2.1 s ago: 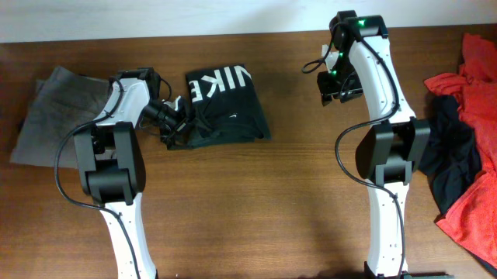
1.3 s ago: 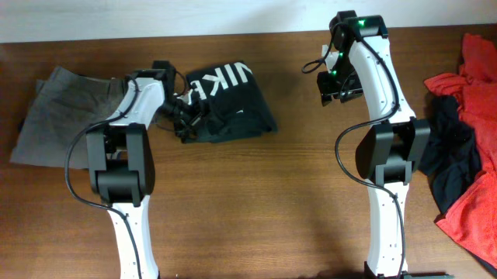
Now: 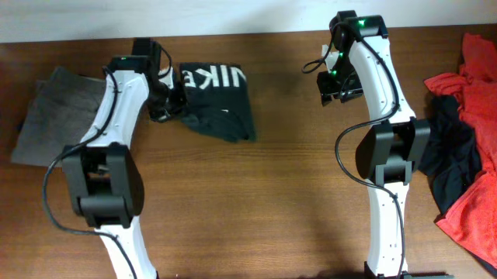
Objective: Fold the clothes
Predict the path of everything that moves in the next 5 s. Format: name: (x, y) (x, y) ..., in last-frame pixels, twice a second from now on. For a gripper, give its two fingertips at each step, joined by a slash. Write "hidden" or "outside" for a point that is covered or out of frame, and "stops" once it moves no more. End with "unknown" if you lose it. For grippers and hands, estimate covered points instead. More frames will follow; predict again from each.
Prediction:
folded black Nike shirt: (217, 101) (161, 92) (120, 88) (95, 91) (75, 93) (67, 97) (65, 103) (68, 107) (73, 109) (76, 112) (76, 114)
robot's left gripper: (187, 114)/(189, 114) (140, 90)/(141, 90) (88, 91)/(90, 90) (56, 97)/(58, 96) (38, 105)/(40, 104) (24, 120)/(25, 119) (10, 130)/(25, 121) (9, 128)/(35, 112) (62, 110)/(82, 99) (91, 144)/(107, 135) (64, 102)/(91, 90)

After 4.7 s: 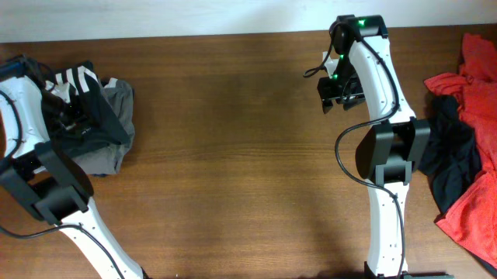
robot's left gripper: (85, 137)/(102, 127) (71, 81)/(108, 70) (116, 106)/(153, 99) (123, 133)/(160, 126) (132, 160)/(171, 157) (118, 181)/(163, 182) (115, 184)/(161, 186) stops
robot's right gripper: (325, 111)/(344, 108) (312, 79)/(346, 76) (341, 54)/(376, 61) (348, 114)/(386, 120) (351, 162)/(391, 165) (369, 190)/(417, 188) (373, 198)/(422, 195) (371, 203)/(420, 200) (359, 190)/(404, 186) (348, 171)/(391, 164) (342, 171)/(383, 164)

